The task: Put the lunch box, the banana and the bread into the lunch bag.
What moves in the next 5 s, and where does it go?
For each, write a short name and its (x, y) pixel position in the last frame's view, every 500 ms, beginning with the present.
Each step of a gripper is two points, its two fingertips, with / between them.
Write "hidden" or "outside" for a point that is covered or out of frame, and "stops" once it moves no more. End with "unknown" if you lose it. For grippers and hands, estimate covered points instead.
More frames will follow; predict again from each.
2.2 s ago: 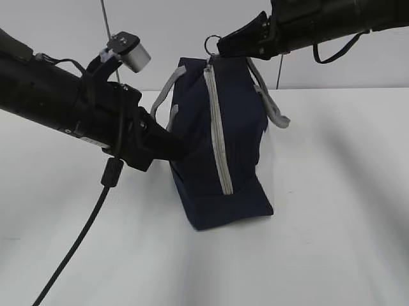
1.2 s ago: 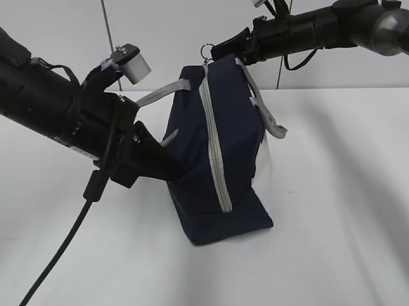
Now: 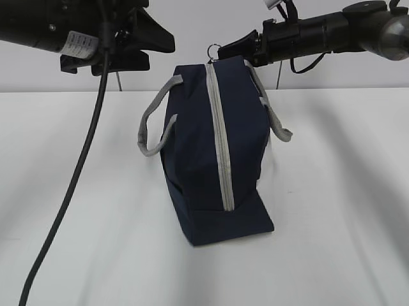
navy lunch bag with grey zipper and handles: (216, 149) (216, 149) (215, 149) (215, 148) (215, 148) (215, 147) (220, 148) (222, 149) (221, 148) (213, 145) (208, 145)
robot's left gripper: (155, 61)/(174, 45) (178, 80)/(193, 67) (179, 72)/(183, 68) (181, 66)/(181, 66) (182, 65)/(182, 65) (186, 62)/(186, 62) (191, 60)/(191, 60) (192, 57)/(192, 57) (193, 56)/(193, 56) (189, 45)/(192, 42) (183, 71)/(197, 62)
robot's right gripper: (220, 56)/(220, 56) (218, 57)/(218, 57) (218, 57)/(218, 57) (219, 61)/(219, 61) (220, 76)/(220, 76) (227, 90)/(227, 90) (231, 101)/(231, 101) (234, 106)/(234, 106) (237, 111)/(237, 111) (230, 98)/(231, 97) (228, 66)/(237, 64)

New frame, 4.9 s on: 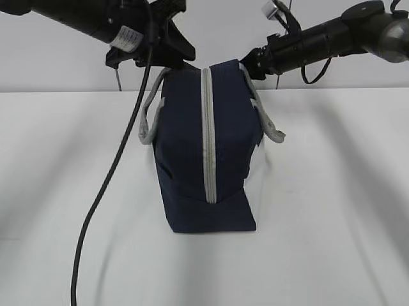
robot's left gripper: (186, 64)/(197, 57) (166, 68)/(187, 59) (107, 76)/(134, 70) (60, 80)/(91, 82) (28, 48)/(62, 49) outside/(4, 52) outside outside stops
robot's right gripper: (226, 75)/(234, 71) (246, 46)/(259, 53) (274, 25)/(293, 38) (303, 38)/(328, 50) (368, 35)/(403, 45) outside outside outside outside stops

